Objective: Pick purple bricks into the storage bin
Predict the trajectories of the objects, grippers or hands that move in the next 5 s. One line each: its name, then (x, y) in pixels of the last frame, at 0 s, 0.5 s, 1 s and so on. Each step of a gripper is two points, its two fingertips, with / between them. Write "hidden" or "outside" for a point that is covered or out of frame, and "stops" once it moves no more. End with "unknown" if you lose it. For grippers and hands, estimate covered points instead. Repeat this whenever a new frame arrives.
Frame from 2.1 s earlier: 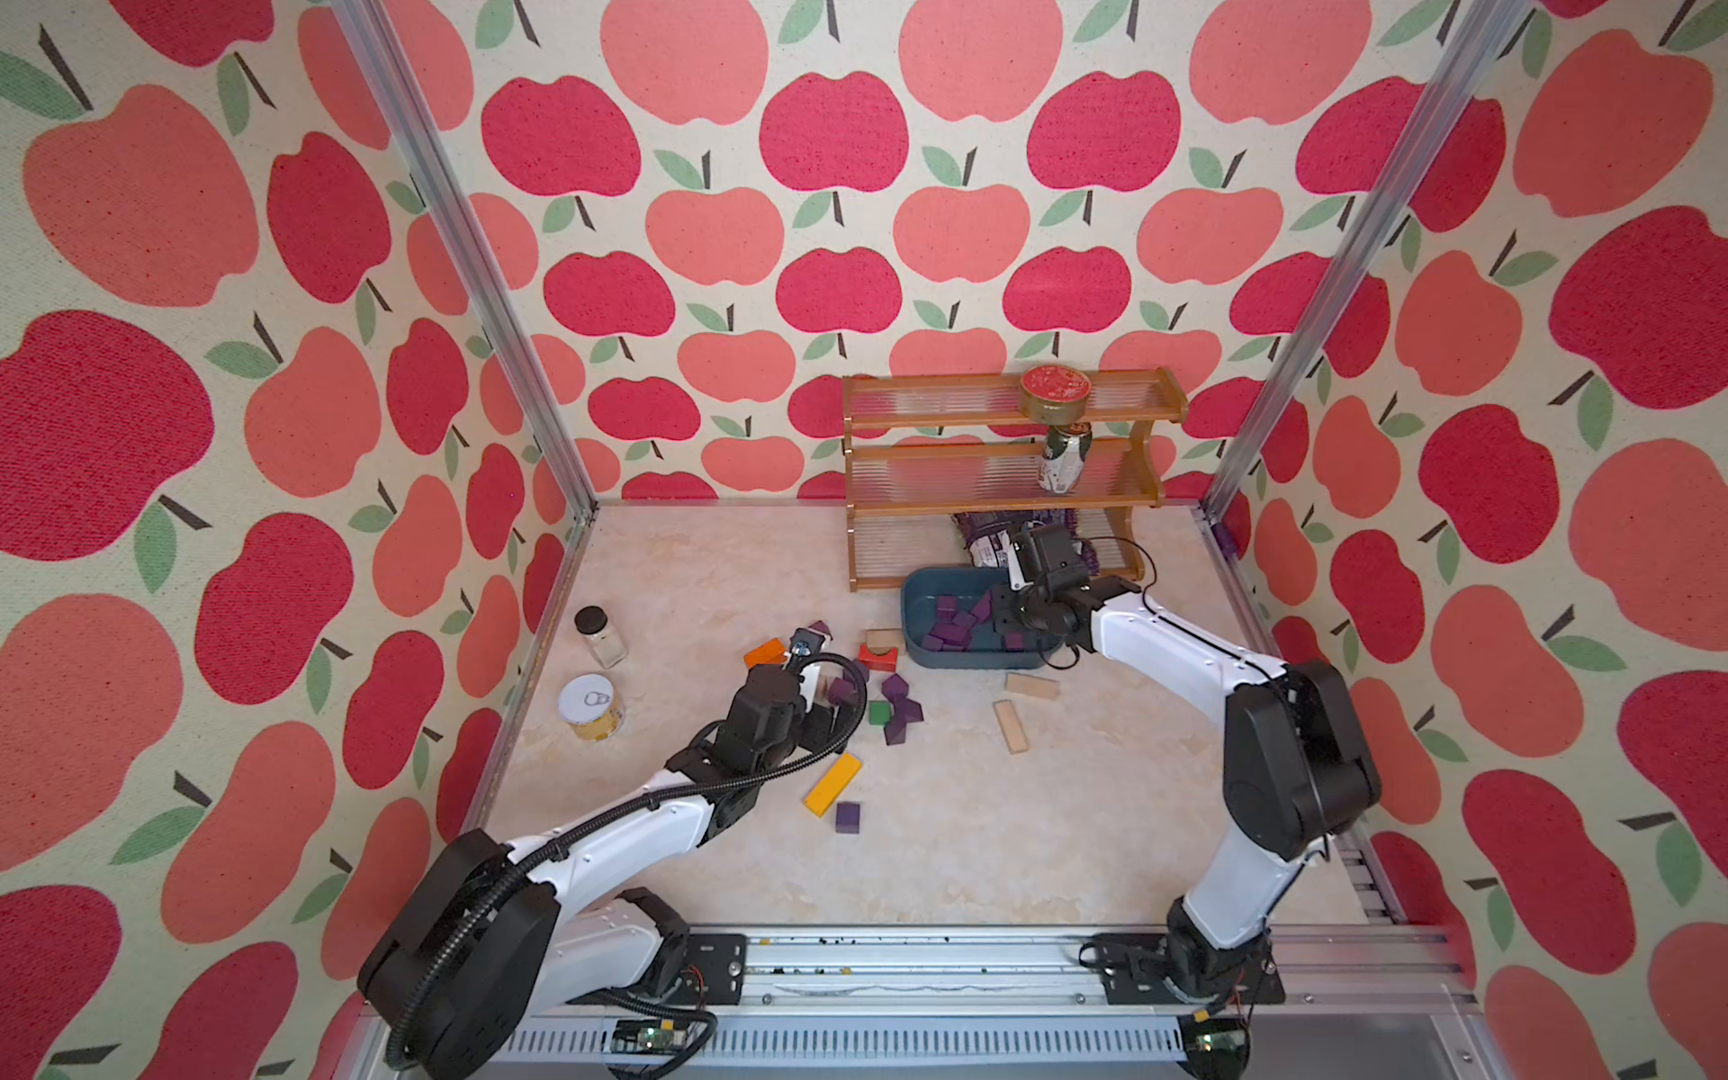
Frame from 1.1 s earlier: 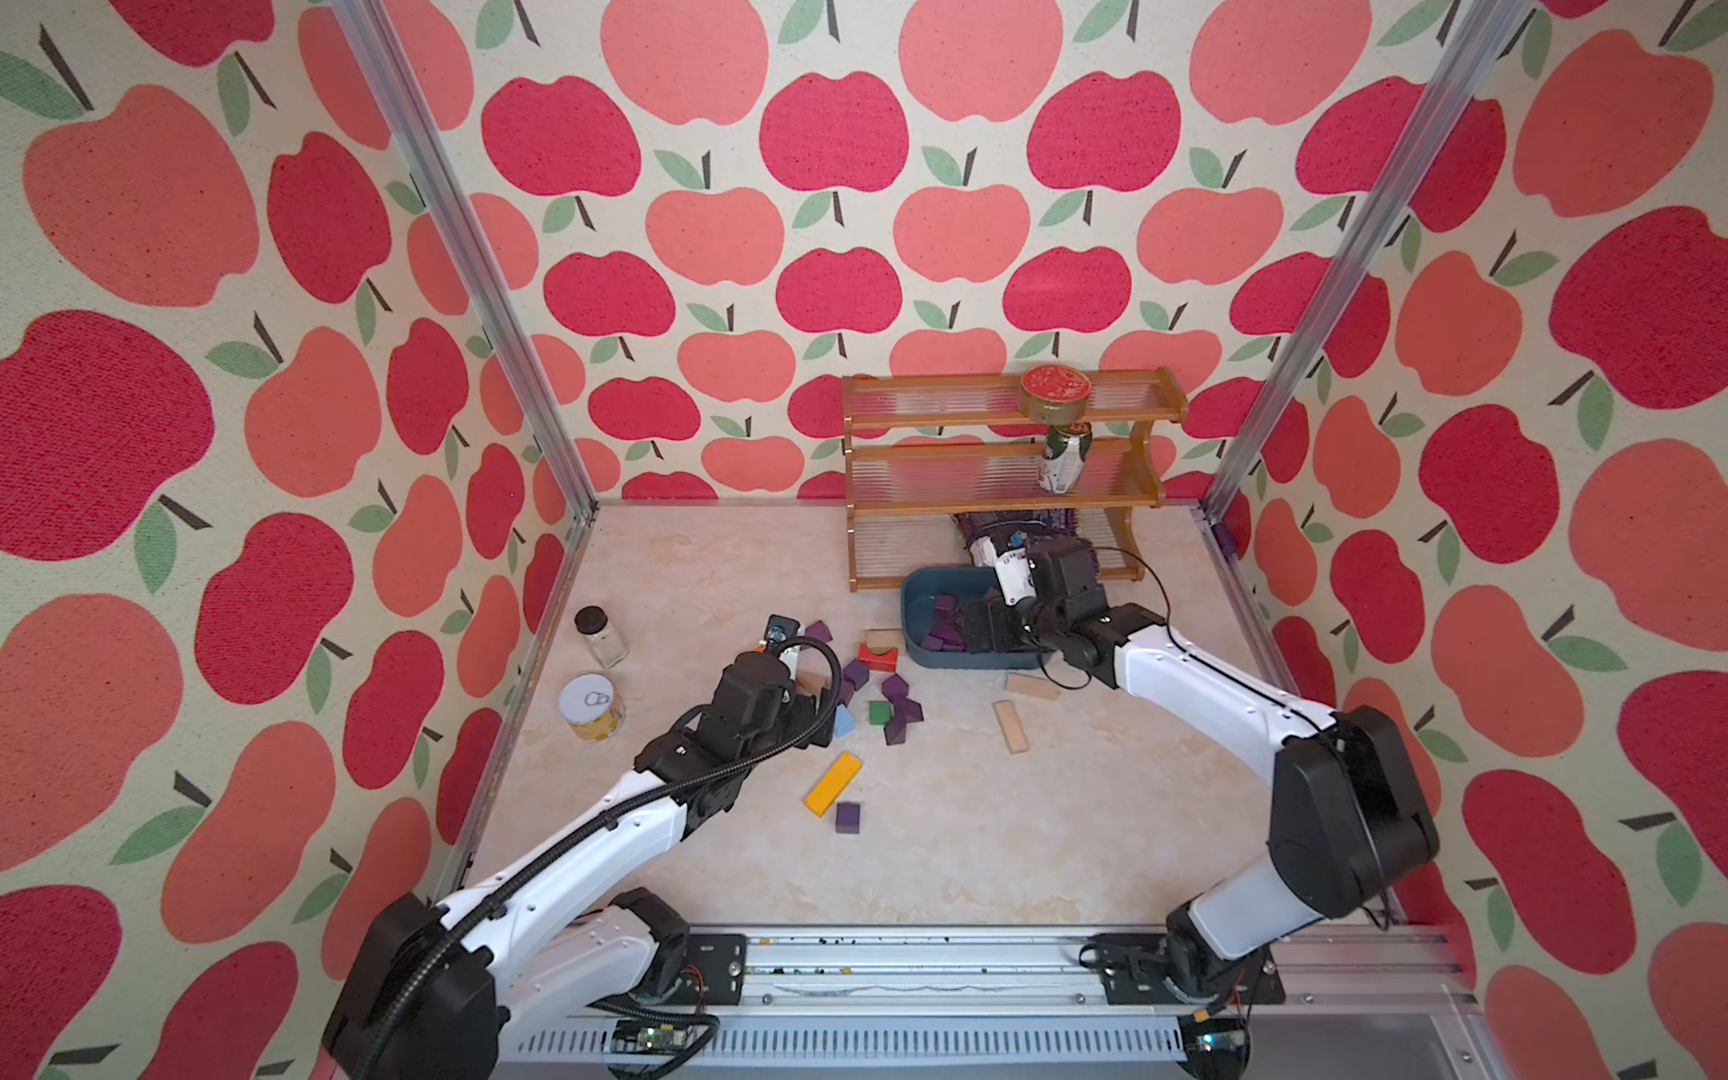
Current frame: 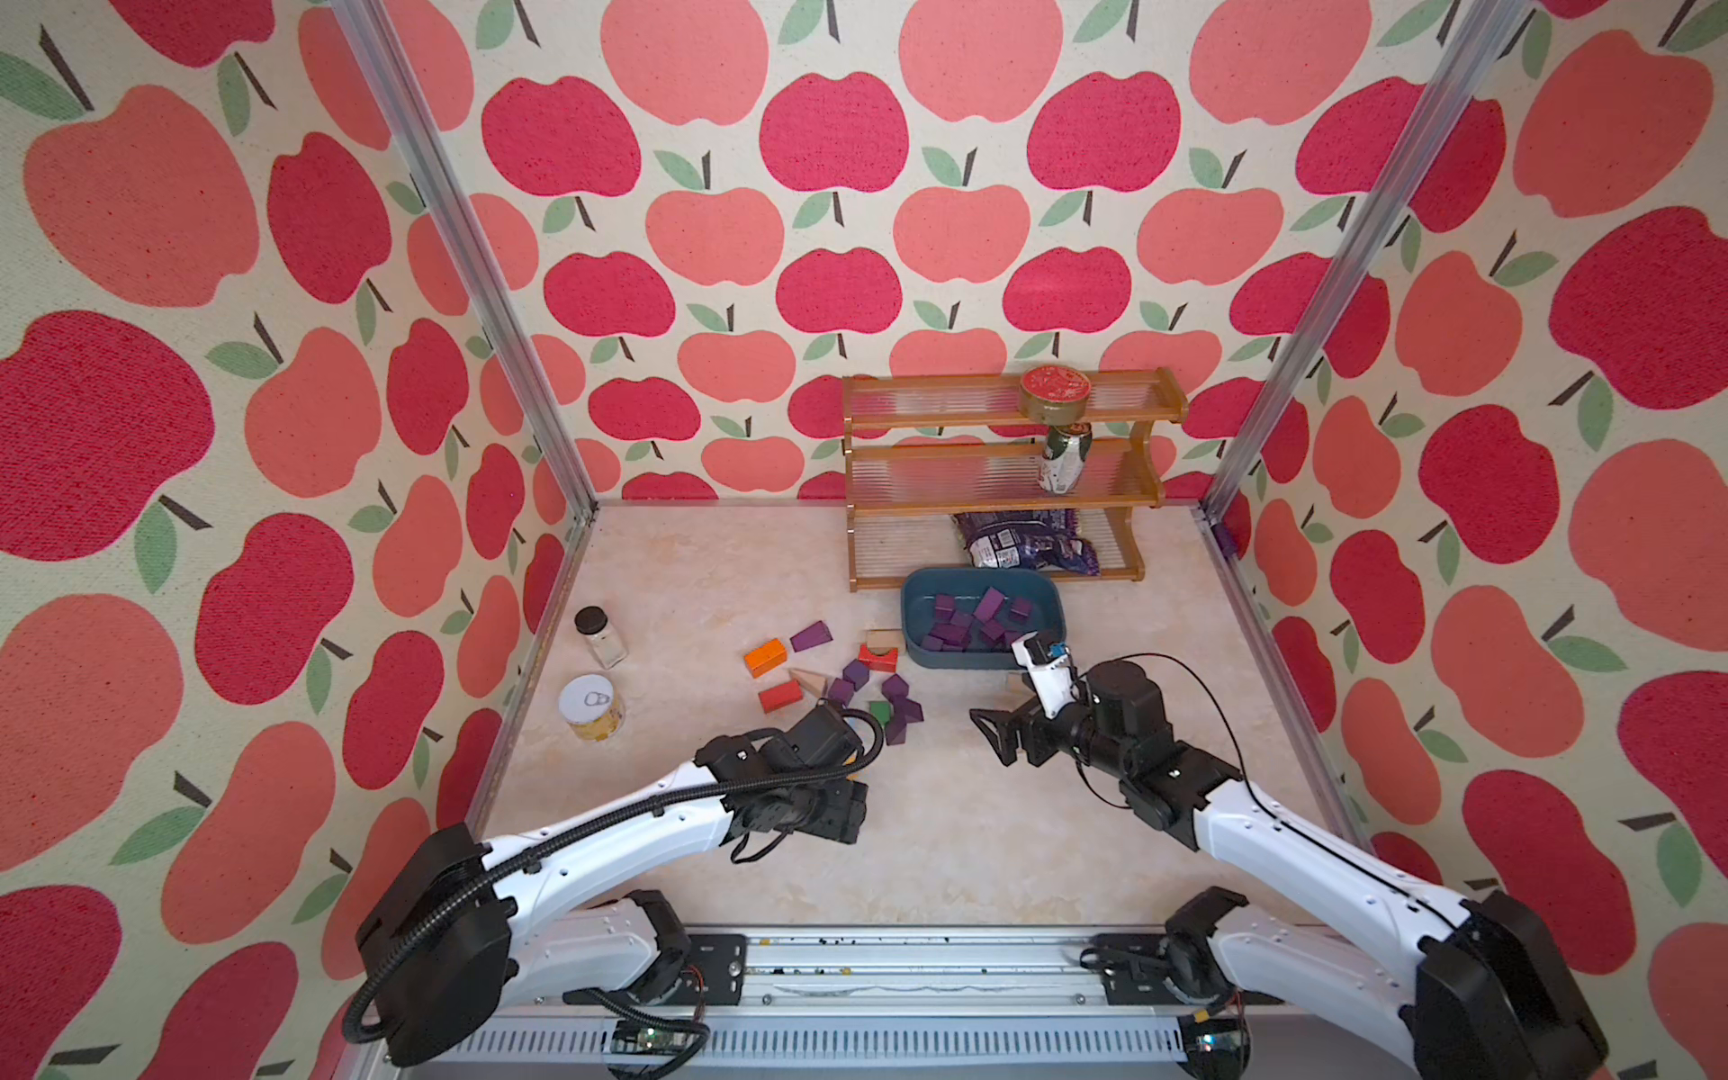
left gripper: (851, 794)/(848, 834) (852, 795)/(848, 833) (853, 797)/(848, 832) (852, 801)/(848, 831) (851, 804)/(848, 828) (854, 795)/(851, 819) (867, 769)/(861, 794) (882, 710)/(879, 734) (896, 651)/(896, 675) (913, 617)/(919, 637) (928, 585)/(940, 602)

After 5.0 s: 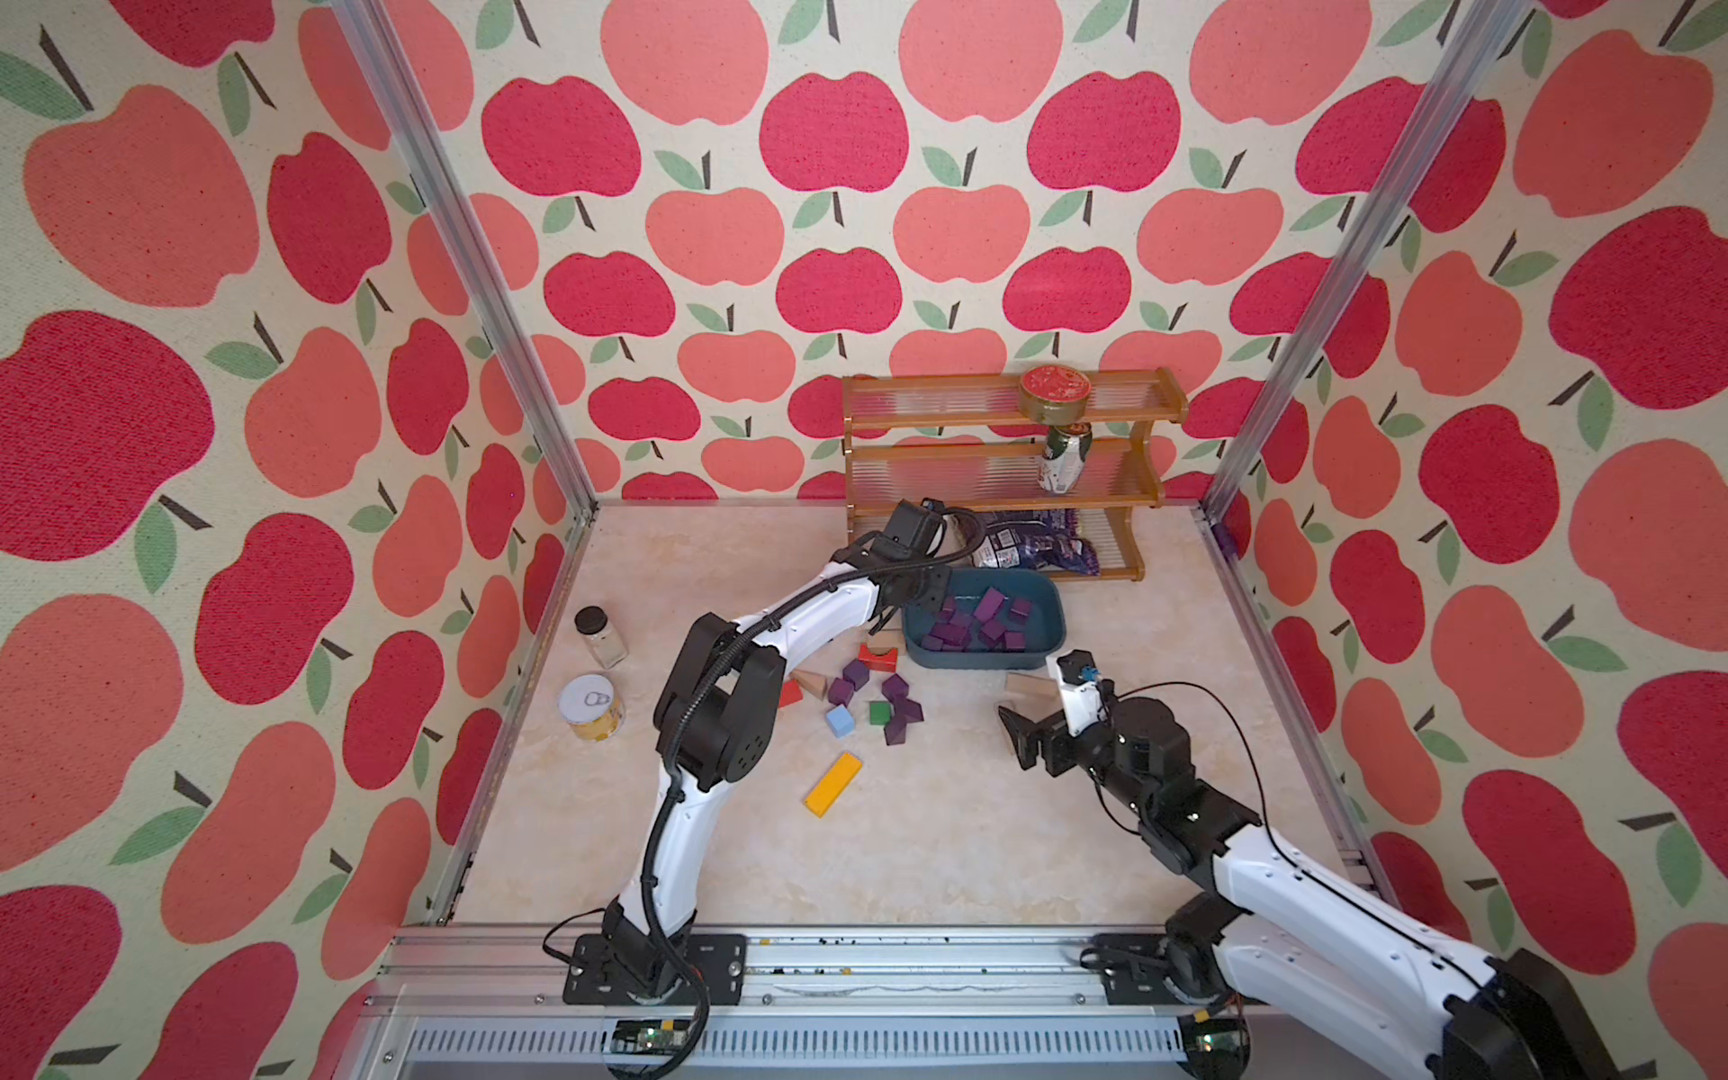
left gripper: (929, 586)/(940, 602) (923, 578)/(948, 597) (897, 608)/(929, 628) (858, 650)/(897, 671) (820, 686)/(861, 705) stops
right gripper: (996, 707)/(1042, 694) (994, 707)/(1040, 694) (989, 709)/(1036, 694) (982, 716)/(1031, 698) (972, 708)/(1019, 692) (947, 700)/(988, 682) (918, 714)/(952, 690) (900, 742)/(925, 713) (899, 743)/(918, 715) stops

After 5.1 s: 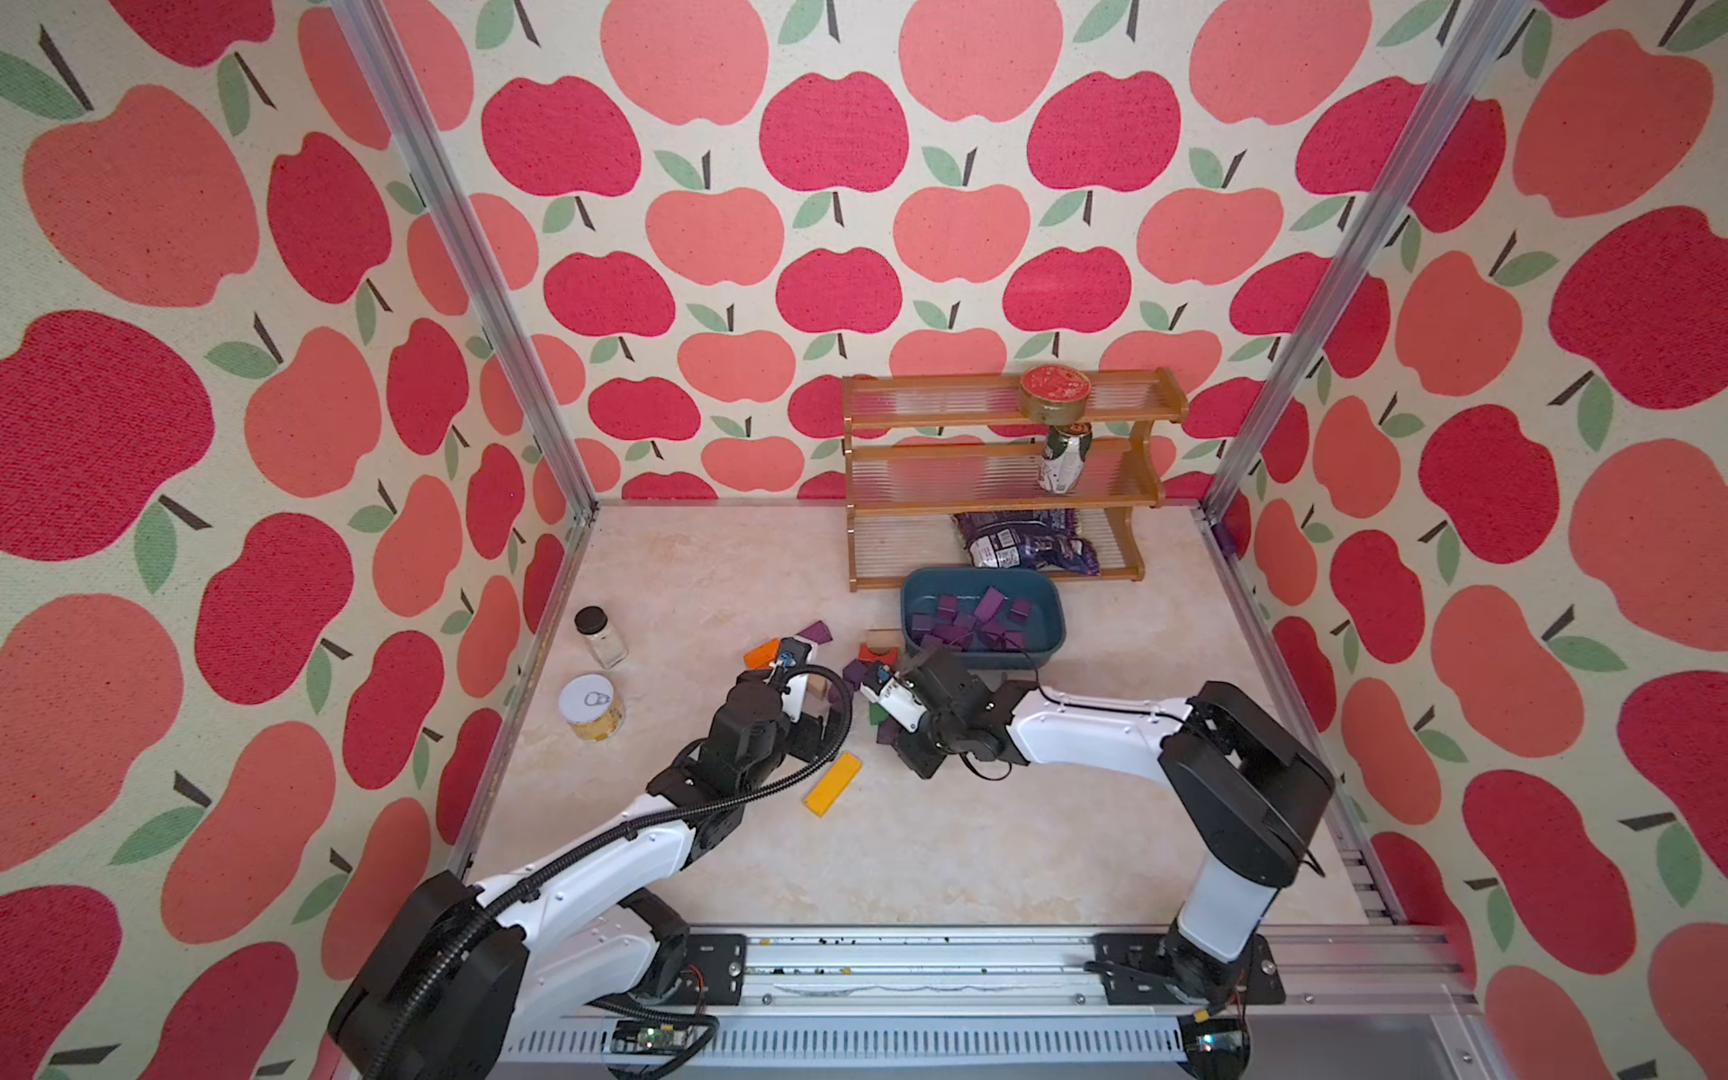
right gripper: (886, 742)/(904, 721) (886, 748)/(904, 724) (886, 745)/(904, 721) (882, 740)/(901, 718) (880, 737)/(898, 715) (880, 734)/(894, 715) (880, 734)/(894, 715) (880, 734)/(894, 715) (881, 732)/(895, 713) (887, 718)/(901, 702) (904, 680)/(918, 663)

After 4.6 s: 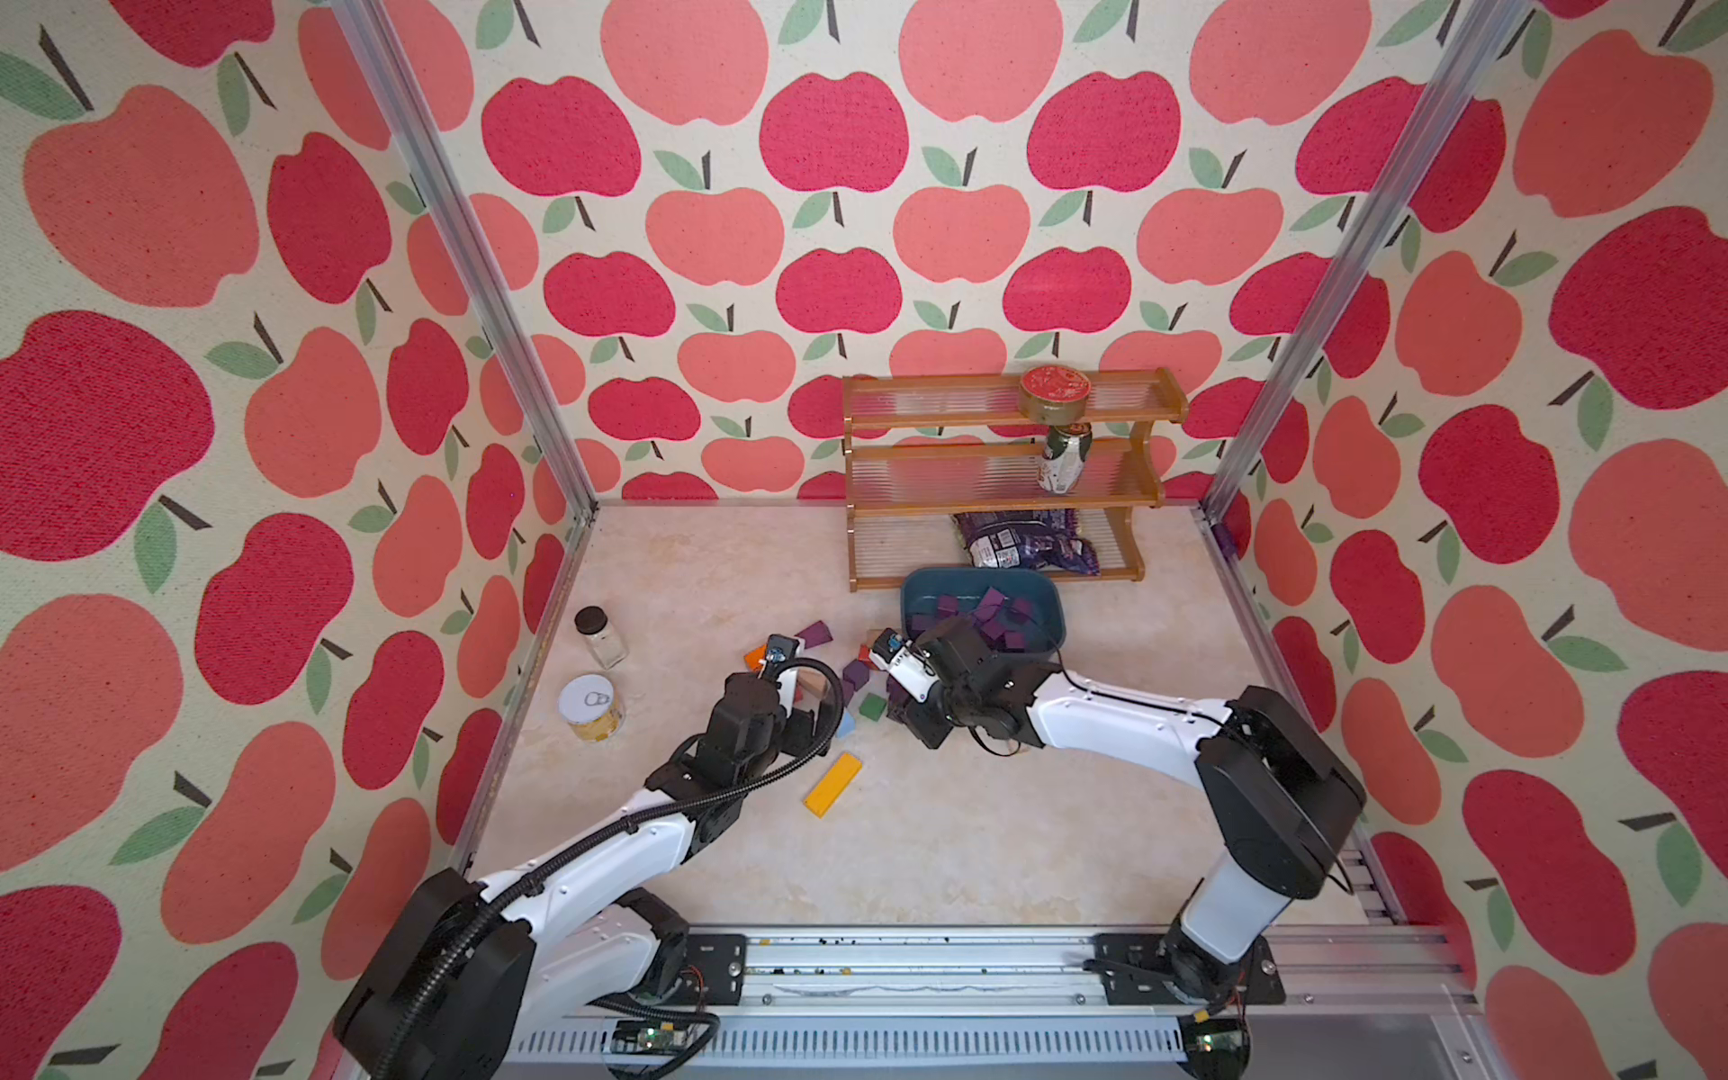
right gripper: (888, 715)/(902, 699) (909, 670)/(922, 654) (939, 618)/(954, 604) (953, 594)/(972, 586) (956, 605)/(983, 594) (964, 580)/(999, 570) (950, 665)/(983, 645) (921, 718)/(950, 691) (904, 715)/(931, 690) (894, 707)/(921, 686) (891, 705)/(918, 686)

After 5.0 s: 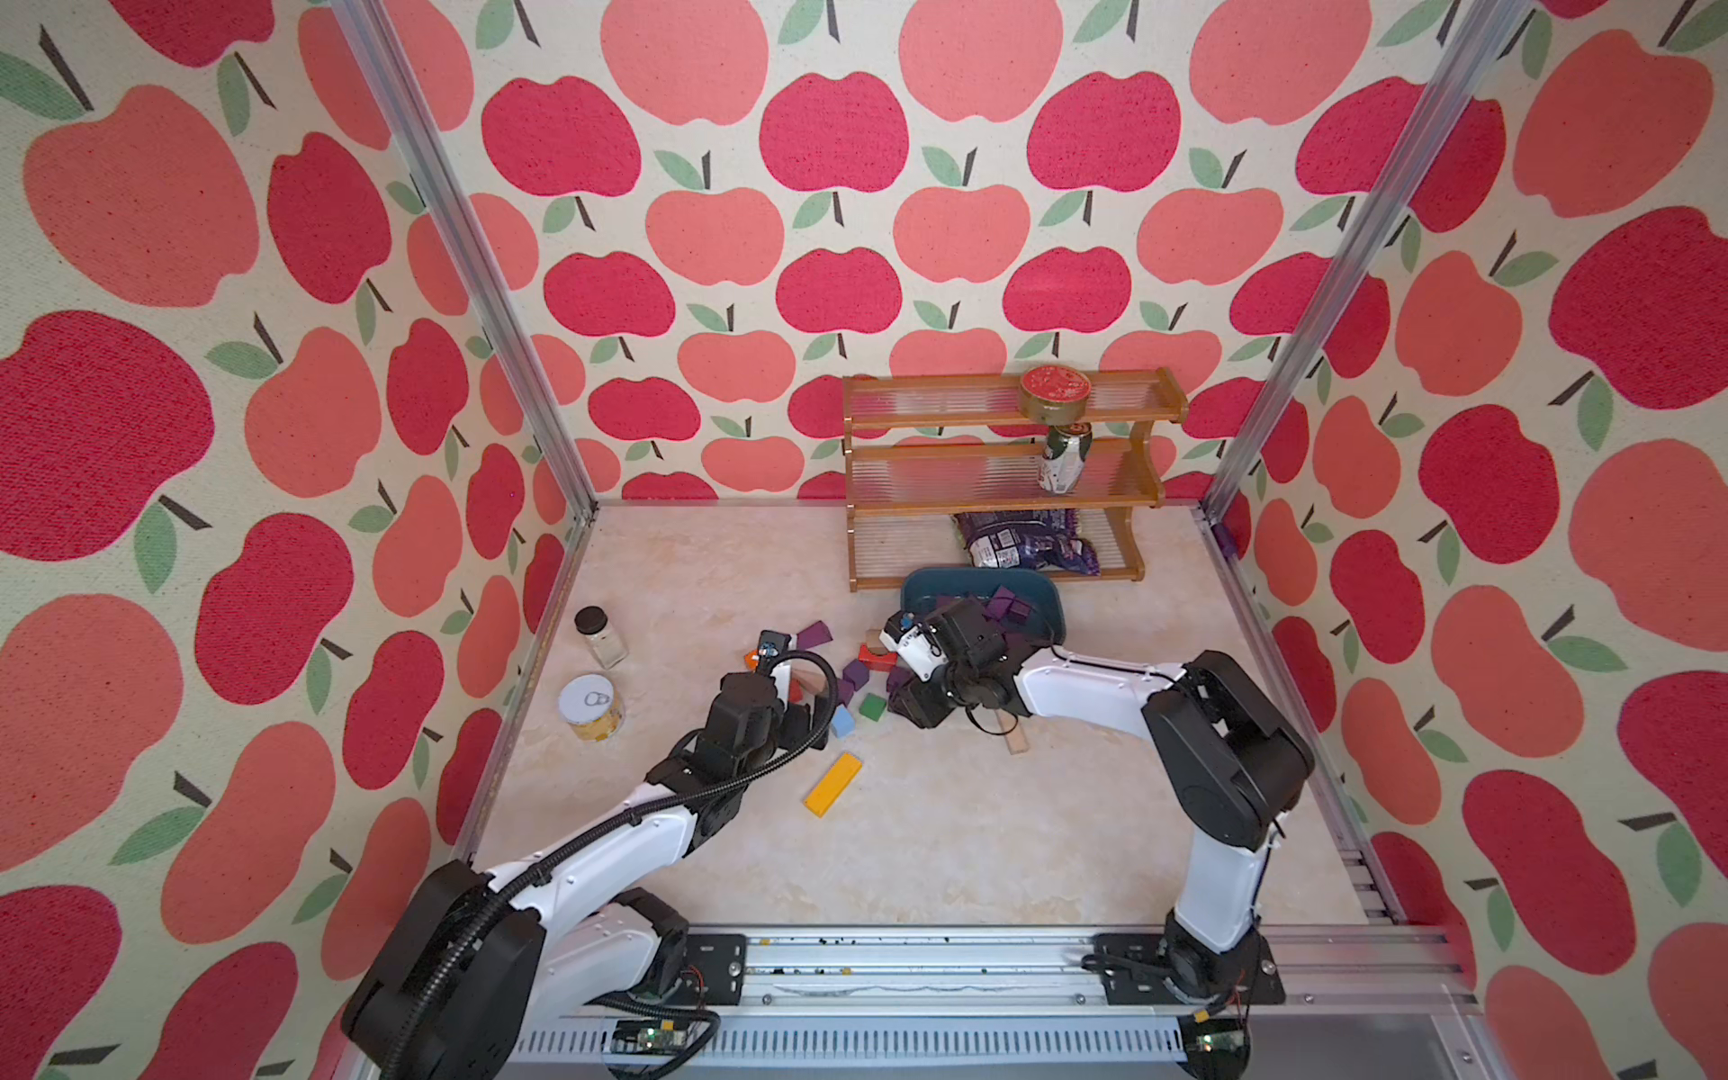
right gripper: (891, 705)/(918, 686) (891, 705)/(915, 688) (891, 702)/(907, 688) (891, 699)/(907, 686) (902, 678)/(918, 664) (942, 594)/(959, 583) (948, 578)/(964, 570) (956, 599)/(972, 591) (956, 609)/(978, 599) (954, 601)/(984, 590) (948, 594)/(983, 582)

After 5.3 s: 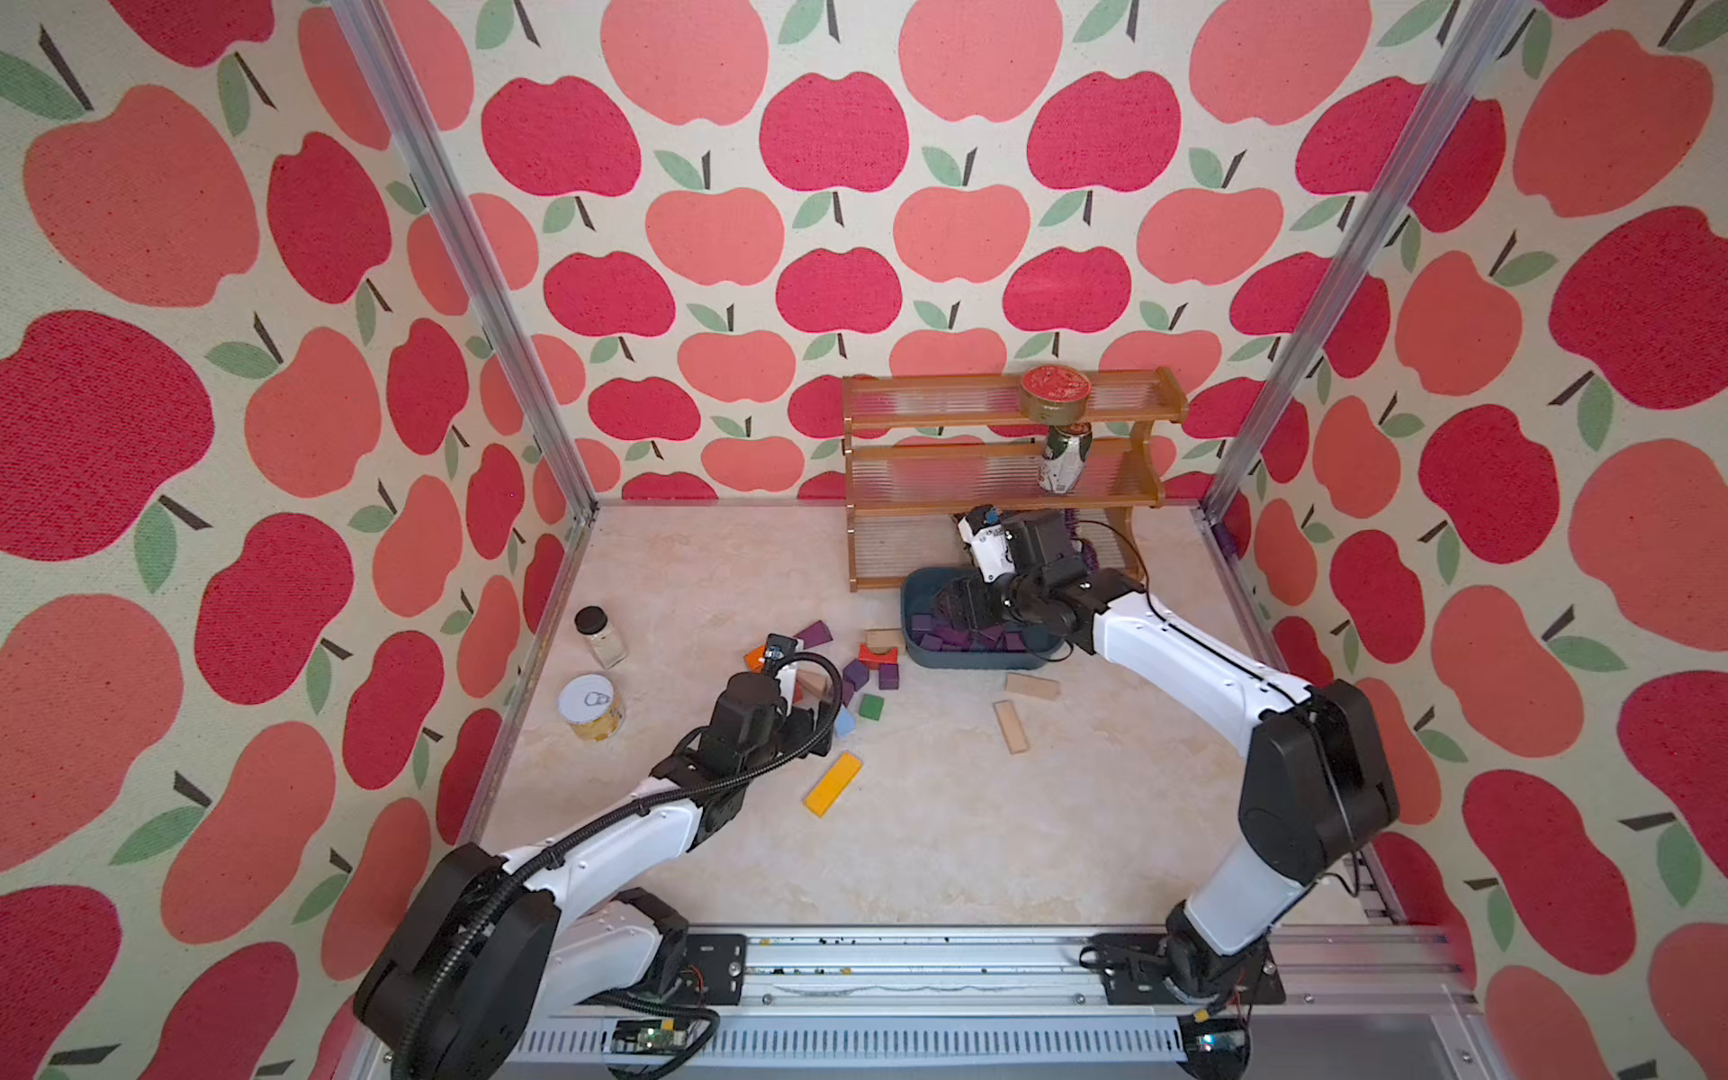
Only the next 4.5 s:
right gripper: (940, 602)/(975, 589) (894, 678)/(923, 656) (882, 686)/(912, 663) (875, 690)/(903, 666) (875, 688)/(901, 665) (875, 685)/(898, 665) (877, 684)/(896, 666) (877, 683)/(894, 667) (880, 680)/(896, 664) (888, 666)/(904, 650)

